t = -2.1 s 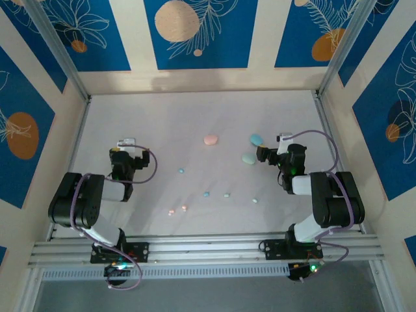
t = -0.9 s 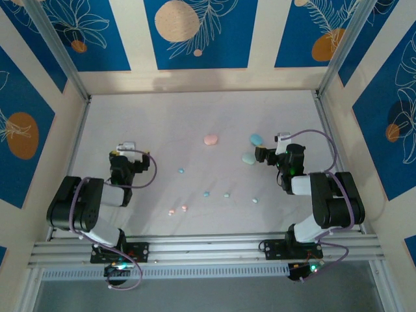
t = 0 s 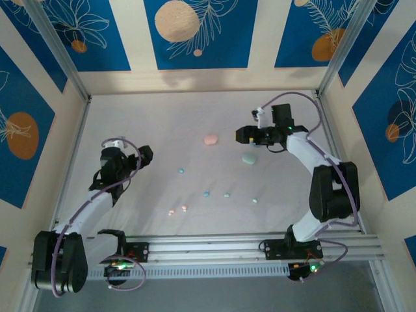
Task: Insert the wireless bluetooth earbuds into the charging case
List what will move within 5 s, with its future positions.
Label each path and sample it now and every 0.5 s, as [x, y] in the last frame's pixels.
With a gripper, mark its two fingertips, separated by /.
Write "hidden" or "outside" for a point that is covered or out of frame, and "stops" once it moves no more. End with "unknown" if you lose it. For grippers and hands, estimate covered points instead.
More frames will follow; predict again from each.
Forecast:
pink charging case: [211, 140] [211, 140] hidden hidden hidden hidden [200, 147] stops
robot's left gripper: [129, 156]/[147, 148] [136, 162]/[152, 153] [137, 164]/[153, 155] [137, 165]/[153, 157] [137, 165]/[153, 157] [137, 166]/[153, 158] [153, 158]/[165, 151] [189, 153]/[198, 152] [199, 150]/[202, 149] [197, 149]/[199, 147] [199, 147]/[200, 144]
robot's right gripper: [235, 137]/[247, 137] [210, 132]/[221, 132] [204, 133]/[214, 134] [203, 145]/[213, 144] [201, 152]/[211, 143] [203, 152]/[208, 146] [198, 153]/[201, 145] [197, 158]/[199, 148] [196, 157]/[199, 147] [207, 159]/[210, 143] [202, 152]/[205, 137]

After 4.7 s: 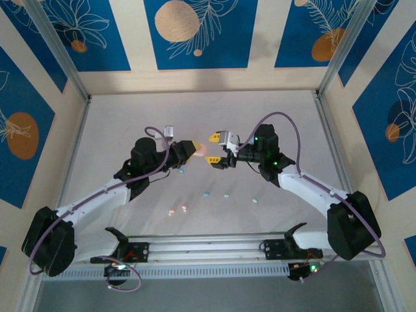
robot's left gripper: [198, 148]/[199, 146] [199, 146]/[201, 143] [200, 144]/[201, 142] [196, 144]/[202, 142] [191, 142]/[200, 155] [195, 143]/[201, 156] [196, 143]/[202, 156] [198, 144]/[203, 154] stops

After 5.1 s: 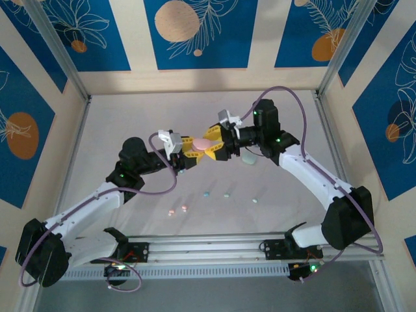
pink charging case: [202, 145] [203, 147] [195, 141] [186, 136] [175, 134] [165, 132] [161, 131] stops
pink earbud: [185, 208] [185, 208] [185, 208] [185, 208] [185, 208] [185, 208] [185, 208] [184, 209] [183, 209] [185, 203] [187, 199]
robot's left gripper: [200, 145]/[203, 153] [201, 148]/[203, 156] [195, 145]/[199, 151] [180, 137]/[186, 143] [160, 132]/[167, 137] [160, 135]/[166, 139] stops
robot's right gripper: [205, 151]/[204, 139] [206, 143]/[205, 132] [214, 128]/[220, 118] [215, 148]/[221, 147] [193, 194]/[199, 193] [185, 207]/[191, 205] [183, 208]/[189, 207] [180, 209]/[186, 207] [179, 209]/[184, 207] [183, 200]/[188, 198] [183, 199]/[189, 198]

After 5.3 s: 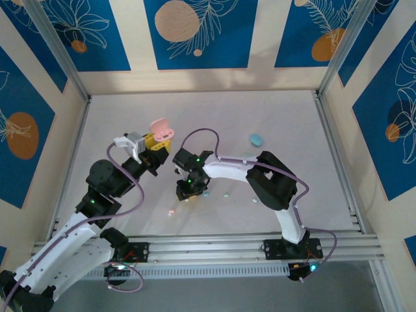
pink earbud: [187, 199] [186, 199] [186, 200] [185, 200] [188, 198] [203, 187] [218, 177] [214, 180] [211, 182] stops
robot's right gripper: [182, 199]/[189, 197] [180, 196]/[187, 193] [183, 200]/[187, 196] [182, 200]/[187, 198] [184, 198]/[188, 196] [211, 175]/[215, 175] [215, 177]/[222, 175] [209, 179]/[215, 177] [207, 185]/[215, 183] [205, 180]/[211, 180] [208, 181]/[213, 181]

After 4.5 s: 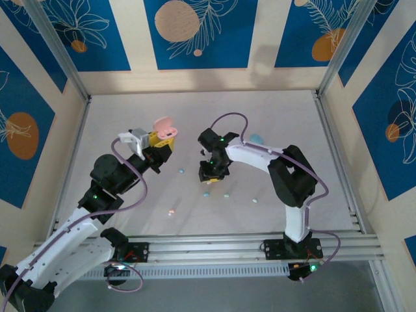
pink charging case: [166, 129] [165, 128] [165, 128] [166, 128] [174, 132] [186, 138] [199, 146] [199, 146] [199, 146] [196, 145] [193, 144]
pink earbud: [209, 182] [208, 182] [208, 181] [208, 181] [215, 170] hidden hidden hidden hidden hidden hidden
robot's left gripper: [165, 134]/[171, 138] [164, 133]/[171, 137] [165, 133]/[171, 137] [165, 133]/[171, 137] [172, 135]/[178, 139] [189, 149]/[194, 154] [196, 148]/[200, 154] stops
robot's right gripper: [204, 181]/[211, 180] [208, 181]/[213, 181] [206, 180]/[211, 181] [207, 180]/[210, 181] [216, 169]/[220, 170] [219, 149]/[223, 150] [209, 148]/[213, 147] [204, 148]/[208, 147] [203, 149]/[208, 148] [200, 148]/[207, 146] [214, 143]/[220, 142]

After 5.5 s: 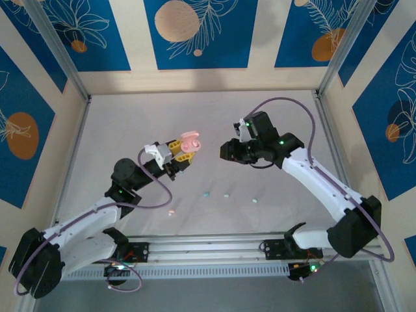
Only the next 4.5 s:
pink charging case: [190, 142] [191, 148] [193, 153] [195, 149] [196, 144] [197, 145] [198, 144] [198, 142] [194, 139] [171, 126]
pink earbud: [195, 144] [195, 150] hidden hidden hidden hidden hidden [203, 148] [198, 143] [177, 128]
robot's left gripper: [188, 144]/[193, 151] [188, 149]/[192, 157] [192, 151]/[195, 160] [191, 143]/[195, 150] [194, 144]/[198, 149] [197, 146]/[200, 151] [197, 146]/[200, 151] [198, 147]/[200, 152] [193, 142]/[196, 148] [171, 130]/[177, 134]
robot's right gripper: [221, 155]/[227, 156] [219, 159]/[225, 160] [220, 159]/[226, 160] [217, 160]/[223, 161] [214, 152]/[220, 149] [206, 153]/[212, 149] [205, 148]/[211, 145] [205, 139]/[212, 137] [215, 140]/[223, 138] [202, 184]/[210, 185]

